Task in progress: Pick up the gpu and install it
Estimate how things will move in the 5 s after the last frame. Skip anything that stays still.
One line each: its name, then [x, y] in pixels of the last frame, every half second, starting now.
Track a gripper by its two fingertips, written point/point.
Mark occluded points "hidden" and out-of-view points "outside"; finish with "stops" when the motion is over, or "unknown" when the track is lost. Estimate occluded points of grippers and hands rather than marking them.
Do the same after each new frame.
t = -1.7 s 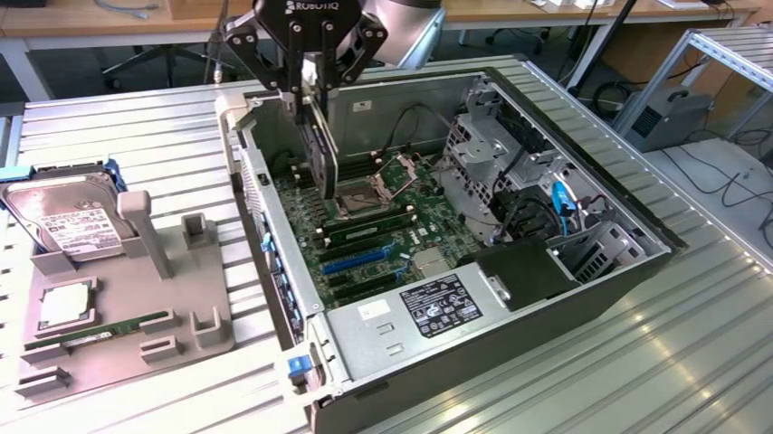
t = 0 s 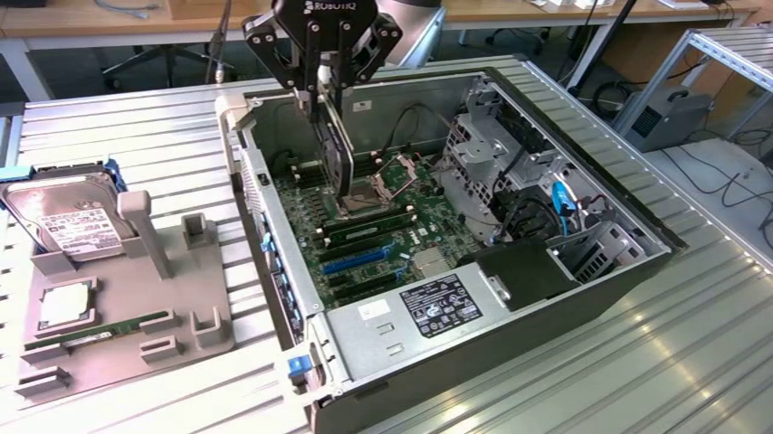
graphics card: [332, 141] [338, 141] [343, 141] [349, 141] [354, 140] [360, 140] [365, 140] [371, 140] [376, 140] [381, 140] [384, 140]
gripper: [333, 115]/[315, 117] [336, 115]/[319, 117] [342, 115]/[325, 117] [349, 115]/[332, 117] [354, 115]/[338, 117] [359, 114]/[343, 116] [365, 114]/[349, 116] [370, 115]/[354, 117] [375, 115]/[359, 117] [380, 116]/[364, 118] [383, 117]/[367, 118]

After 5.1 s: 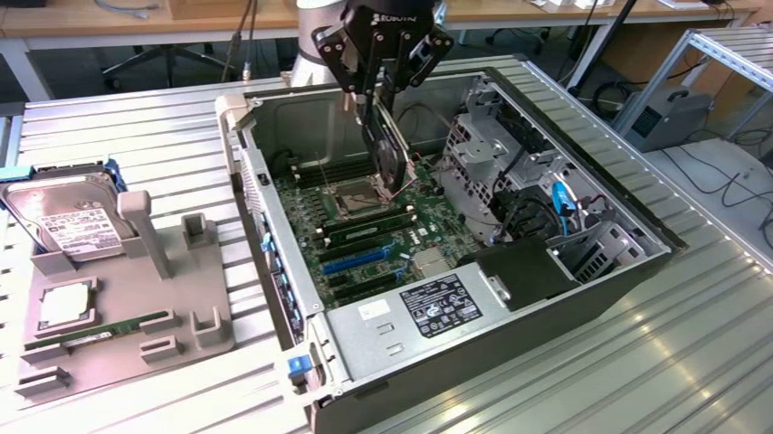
graphics card: [384, 140] [389, 140] [393, 140] [397, 140] [402, 140] [407, 140] [411, 142] [414, 145] [417, 148] [421, 149] [425, 150]
gripper: [383, 117]/[368, 119] [386, 117]/[371, 119] [390, 117]/[375, 119] [395, 117]/[380, 119] [400, 118]/[385, 120] [405, 118]/[391, 120] [410, 122]/[396, 124] [412, 127]/[398, 128] [414, 131]/[401, 133] [419, 133]/[405, 135] [425, 134]/[411, 136]

